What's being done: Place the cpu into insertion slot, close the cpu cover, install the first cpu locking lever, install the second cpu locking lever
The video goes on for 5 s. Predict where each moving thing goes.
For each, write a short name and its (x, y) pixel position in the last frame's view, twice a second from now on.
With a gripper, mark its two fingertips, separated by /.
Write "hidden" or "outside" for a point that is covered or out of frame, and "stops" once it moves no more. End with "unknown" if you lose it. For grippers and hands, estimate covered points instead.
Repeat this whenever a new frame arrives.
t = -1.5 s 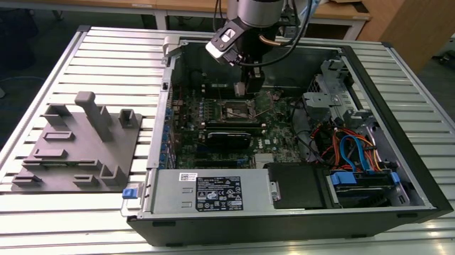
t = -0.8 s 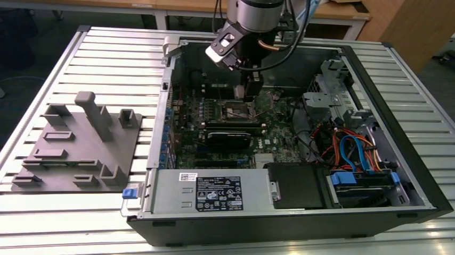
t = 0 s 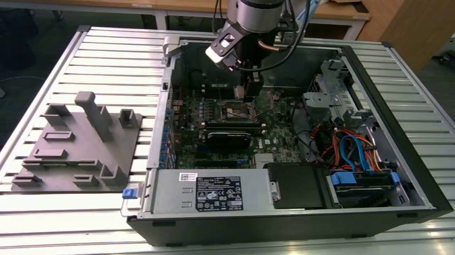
silver CPU chip: (244, 92) (243, 93) (243, 95) (242, 95) (242, 96) (242, 96) (242, 97) (241, 97) (239, 99) (238, 101) (237, 104)
gripper: (246, 106)/(244, 92) (246, 106)/(244, 92) (245, 108)/(243, 95) (244, 110)/(242, 96) (244, 110)/(242, 96) (244, 110)/(242, 96) (244, 110)/(242, 97) (244, 110)/(241, 97) (241, 111)/(238, 98) (239, 114)/(237, 101) (239, 116)/(237, 104)

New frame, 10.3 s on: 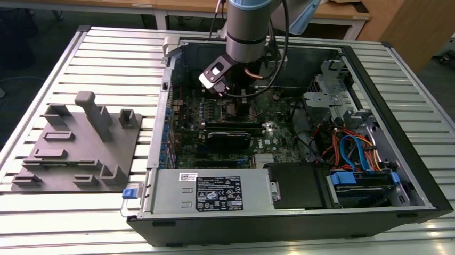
gripper: (238, 122)/(236, 107) (238, 121)/(236, 106) (238, 118)/(236, 105) (238, 114)/(237, 106) (238, 110)/(237, 108) (238, 109)/(238, 109) (238, 109)/(238, 109) (238, 109)/(238, 109) (238, 108)/(238, 108) (238, 107)/(238, 107) (238, 104)/(238, 104)

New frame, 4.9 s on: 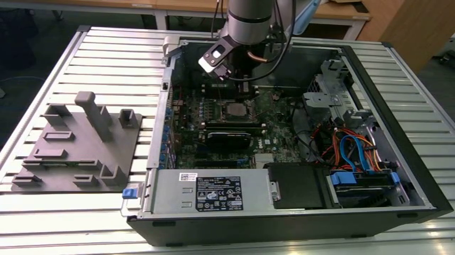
gripper: (238, 105)/(238, 105) (239, 102)/(239, 102) (239, 100)/(239, 100) (240, 97)/(240, 97) (240, 96)/(240, 96) (241, 96)/(241, 96) (245, 96)/(245, 96) (248, 96)/(248, 96) stops

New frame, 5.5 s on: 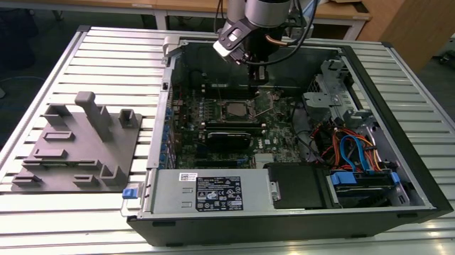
gripper: (251, 96)/(251, 96) (252, 96)/(252, 96) (254, 96)/(254, 96) (254, 96)/(254, 96) (255, 96)/(255, 96) (256, 96)/(256, 96) (256, 96)/(256, 96) (256, 95)/(256, 95) (259, 94)/(259, 94) (262, 95)/(262, 95) (264, 96)/(264, 96)

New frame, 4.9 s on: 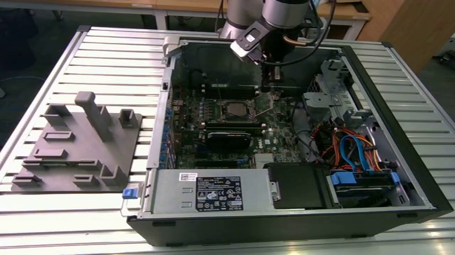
gripper: (263, 96)/(263, 96) (266, 96)/(266, 96) (267, 96)/(266, 96) (267, 96)/(267, 96) (267, 96)/(267, 96) (269, 97)/(269, 96) (275, 98)/(275, 98) (279, 100)/(279, 100) (278, 102)/(278, 102) (276, 103)/(276, 103) (272, 103)/(272, 103)

